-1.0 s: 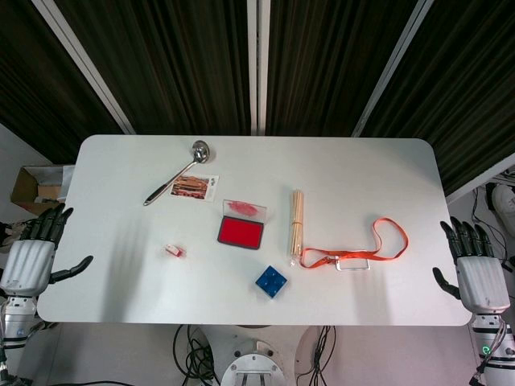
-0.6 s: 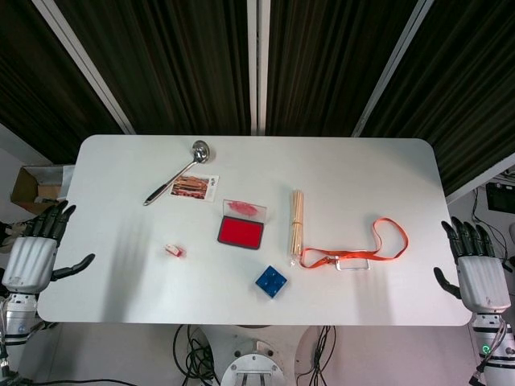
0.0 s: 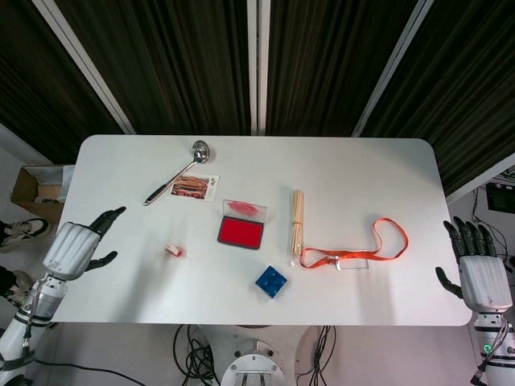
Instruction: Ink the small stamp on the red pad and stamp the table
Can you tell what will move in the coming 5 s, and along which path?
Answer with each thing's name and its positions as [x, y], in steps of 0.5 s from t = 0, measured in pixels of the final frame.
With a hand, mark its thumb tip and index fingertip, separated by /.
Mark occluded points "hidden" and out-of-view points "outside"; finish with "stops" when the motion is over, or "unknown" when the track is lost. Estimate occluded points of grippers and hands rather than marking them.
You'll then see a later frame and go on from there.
small stamp: [173, 250] [173, 250] [173, 250] [173, 250] [173, 250] [174, 249] [179, 240] [222, 225] [242, 230] [241, 231] [235, 230]
left robot hand: [117, 253]/[126, 207] [161, 257]/[181, 232] [163, 256]/[177, 239] [171, 255]/[180, 244] [172, 254]/[179, 244] [173, 253]/[179, 244] [179, 245]/[184, 236] [224, 231]/[228, 221] [245, 234]/[248, 225] [242, 236]/[245, 226] [237, 234]/[240, 225]

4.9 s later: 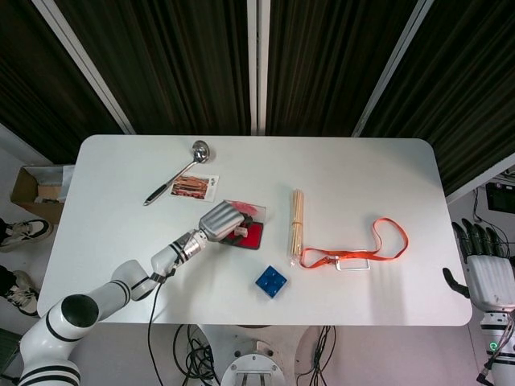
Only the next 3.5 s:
small stamp: [241, 232] [214, 224] [174, 244] [168, 247] stops
left robot hand: [242, 236]/[245, 226] [216, 228]/[220, 220] [176, 248]/[180, 240] [171, 252]/[174, 243] [173, 254]/[175, 245] [172, 253]/[177, 245] [171, 253]/[178, 244] [159, 248]/[168, 232]

